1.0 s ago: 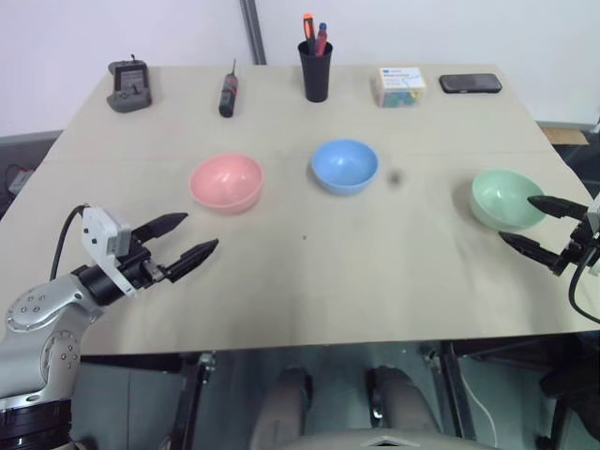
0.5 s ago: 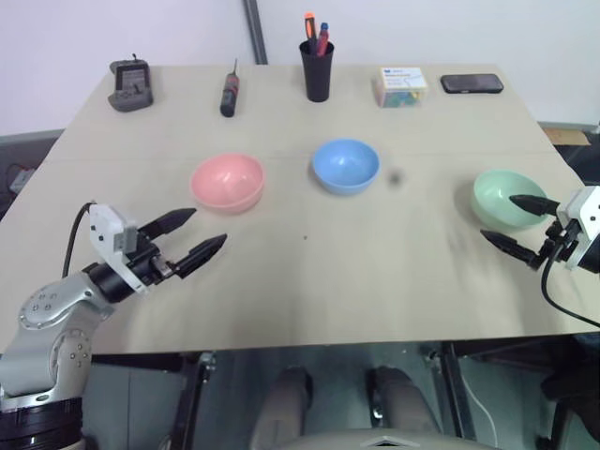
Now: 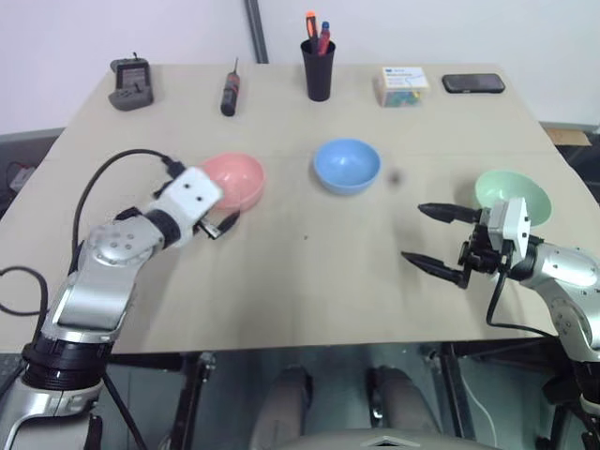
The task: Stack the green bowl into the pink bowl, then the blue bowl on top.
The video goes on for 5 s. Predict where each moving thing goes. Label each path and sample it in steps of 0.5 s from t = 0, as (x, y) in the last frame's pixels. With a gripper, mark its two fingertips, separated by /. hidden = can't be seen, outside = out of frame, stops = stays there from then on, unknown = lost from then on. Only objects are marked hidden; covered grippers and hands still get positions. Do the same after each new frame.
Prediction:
pink bowl: (227, 183) (225, 182) (225, 181) (230, 185) (226, 189) (221, 189) (216, 188) (215, 182) (284, 209) (309, 219) (312, 221)
left gripper: (212, 187)/(240, 212) (214, 182)/(240, 212) (219, 180)/(244, 203) (237, 196)/(256, 213) (241, 197)/(260, 212) (236, 189)/(257, 208) (231, 192)/(252, 213) (232, 199)/(242, 210) (292, 235)/(299, 243) (308, 215)/(322, 249) (302, 198)/(322, 243)
right gripper: (417, 207)/(400, 252) (417, 216)/(400, 260) (419, 217)/(402, 262) (420, 218)/(402, 262) (420, 218)/(402, 261) (420, 217)/(401, 260) (419, 216)/(401, 260) (419, 217)/(401, 260) (421, 220)/(402, 261) (444, 200)/(418, 236) (477, 180)/(449, 205)

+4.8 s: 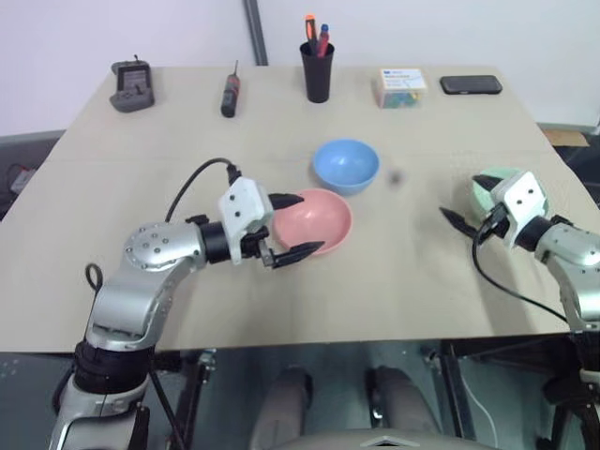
pink bowl: (312, 221) (312, 221) (306, 223) (305, 223) (303, 224) (300, 225) (300, 225) (302, 225) (303, 225) (306, 224) (307, 223)
green bowl: (509, 200) (511, 191) (401, 187) (335, 207) (303, 224) (299, 225) (299, 225) (302, 224) (303, 223) (306, 219) (307, 217)
blue bowl: (345, 166) (345, 166) (337, 166) (337, 166) (336, 166) (331, 166) (347, 160) (321, 180) (310, 194) (310, 211) (310, 218)
left gripper: (305, 199)/(325, 243) (297, 196)/(318, 243) (254, 206)/(276, 247) (228, 227)/(250, 268) (216, 239)/(238, 282) (212, 237)/(238, 279) (205, 234)/(235, 276) (210, 230)/(239, 270) (211, 234)/(240, 273) stops
right gripper: (472, 177)/(439, 208) (486, 184)/(465, 200) (387, 204)/(374, 215) (343, 183)/(331, 212) (333, 164)/(324, 205) (337, 168)/(337, 202) (341, 189)/(341, 196) (334, 213)/(329, 226) (323, 227)/(318, 240) (324, 193)/(322, 233) (353, 169)/(348, 223)

